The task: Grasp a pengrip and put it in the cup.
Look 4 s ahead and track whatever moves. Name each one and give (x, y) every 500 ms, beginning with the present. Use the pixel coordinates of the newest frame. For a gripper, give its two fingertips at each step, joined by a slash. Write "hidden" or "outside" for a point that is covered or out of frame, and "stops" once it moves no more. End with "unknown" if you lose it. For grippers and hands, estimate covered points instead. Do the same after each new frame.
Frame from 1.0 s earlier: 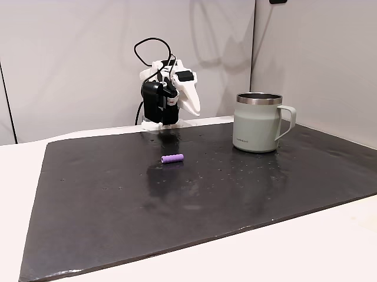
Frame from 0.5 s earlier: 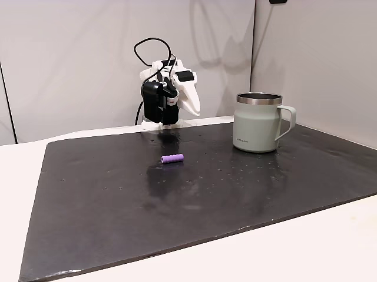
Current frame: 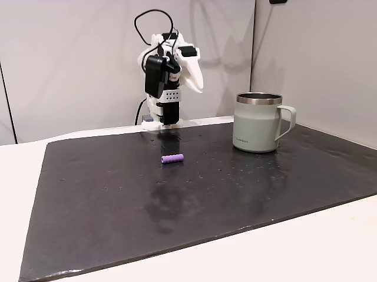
purple pen grip: (173, 159) (173, 159) (173, 159) (173, 159) (173, 159) (172, 143) (170, 123) (194, 95) (235, 62)
white robot gripper: (202, 89)/(200, 92) (184, 69)/(182, 74) (173, 101)/(168, 102) (167, 130)/(161, 127) (168, 155)/(161, 149) (167, 145)/(161, 139) (165, 125)/(161, 122) (190, 97)/(186, 97) (233, 63)/(228, 66)

